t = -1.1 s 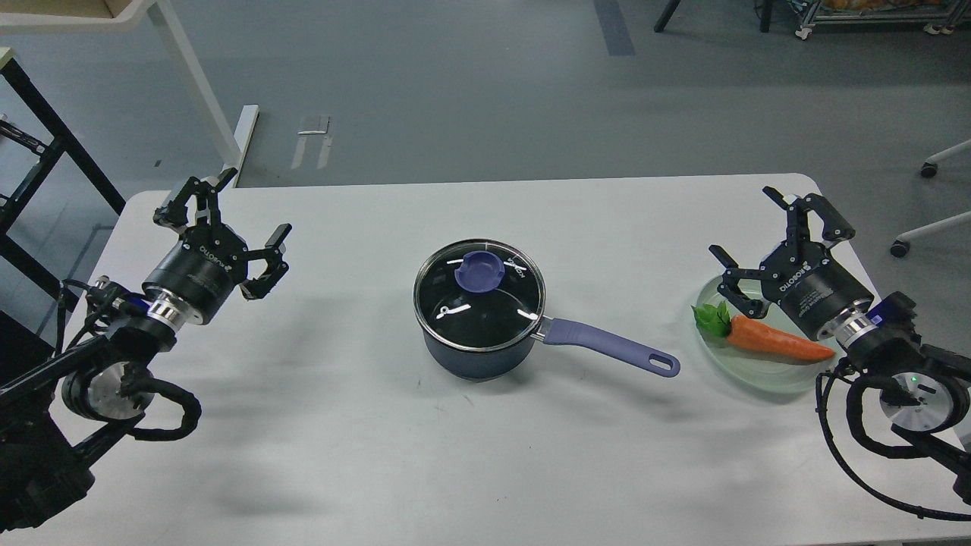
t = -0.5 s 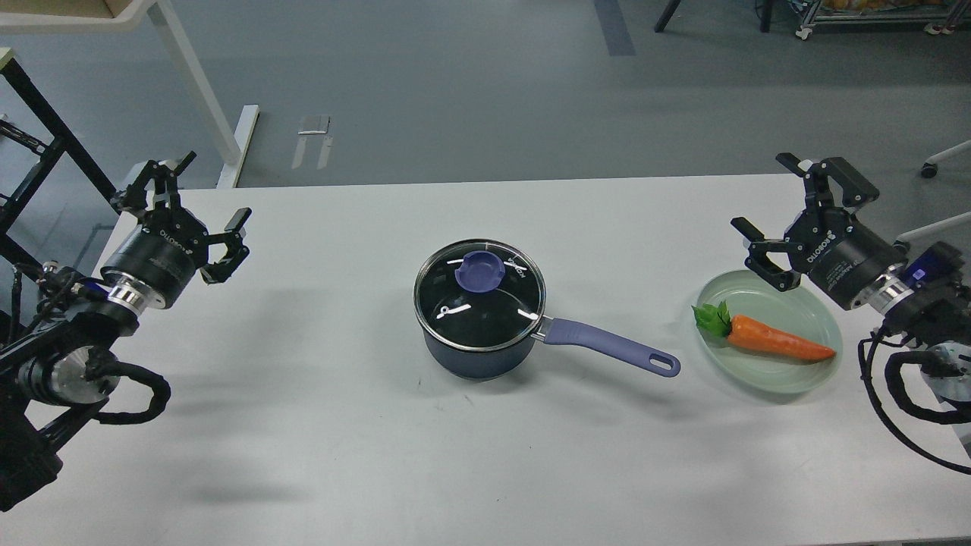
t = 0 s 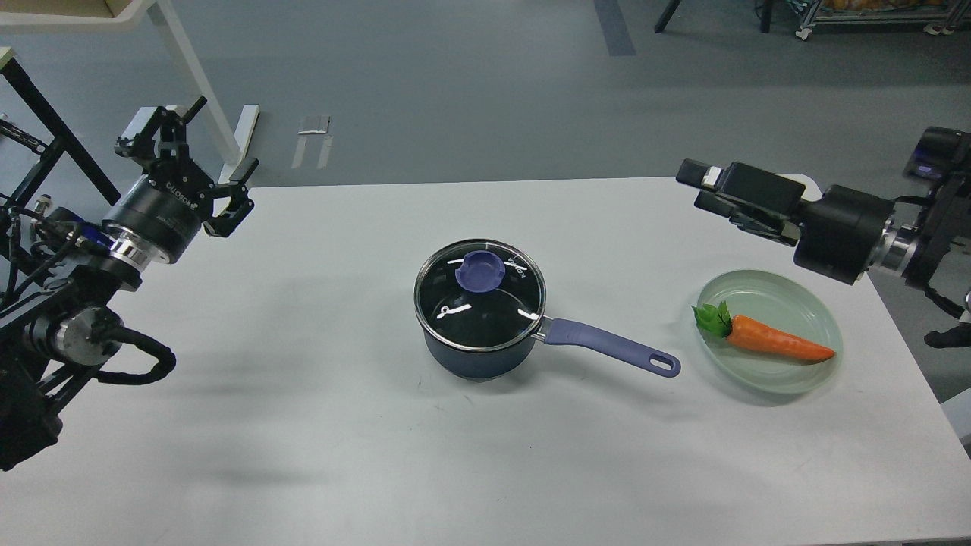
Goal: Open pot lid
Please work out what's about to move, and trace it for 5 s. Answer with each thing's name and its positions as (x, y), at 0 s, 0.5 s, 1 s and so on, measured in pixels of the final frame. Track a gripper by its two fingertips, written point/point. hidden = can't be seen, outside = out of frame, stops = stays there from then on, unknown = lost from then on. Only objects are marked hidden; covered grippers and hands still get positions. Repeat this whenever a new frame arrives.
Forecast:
glass lid with blue knob: (479, 294) (479, 294) (479, 295) (479, 297) (480, 296) (484, 291) (482, 291) (481, 292) (482, 294) (478, 283) (373, 242)
robot's left gripper: (203, 101)/(251, 158) (235, 88)/(282, 148) (246, 87)/(292, 147) (293, 91)/(329, 152) (401, 95)/(401, 138) (530, 215)/(494, 186) (533, 284)/(509, 223) (513, 294)/(487, 240) (511, 291)/(493, 253) (516, 269)/(504, 244) (390, 219)/(375, 194)
robot's right gripper: (687, 164)/(701, 192) (612, 364)/(639, 320) (606, 371)/(621, 344) (609, 364)/(621, 343) (612, 360)/(621, 344) stops

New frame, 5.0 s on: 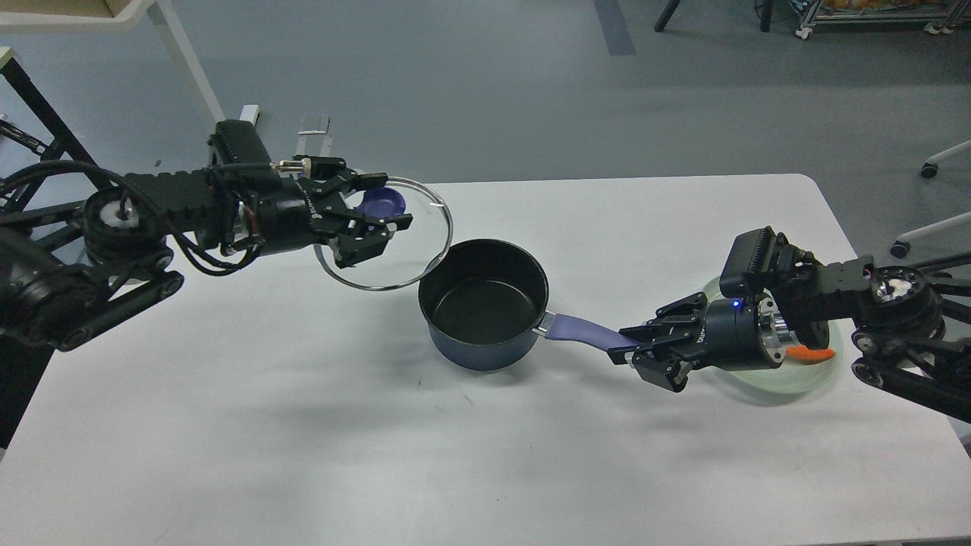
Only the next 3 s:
glass lid with blue knob: (384, 234) (270, 315) (243, 356) stops
robot's left gripper: (409, 216)/(394, 192) (288, 306)/(270, 283) (265, 342)/(241, 314) (261, 354)/(225, 313) (272, 222)/(227, 210) (223, 104)/(224, 157) (227, 124)/(255, 182)
robot's right gripper: (613, 355)/(622, 339) (613, 355)/(622, 339) (614, 356)/(623, 340) (614, 356)/(623, 340) (613, 367)/(635, 328) (650, 239)/(684, 228) (763, 122)/(740, 183)

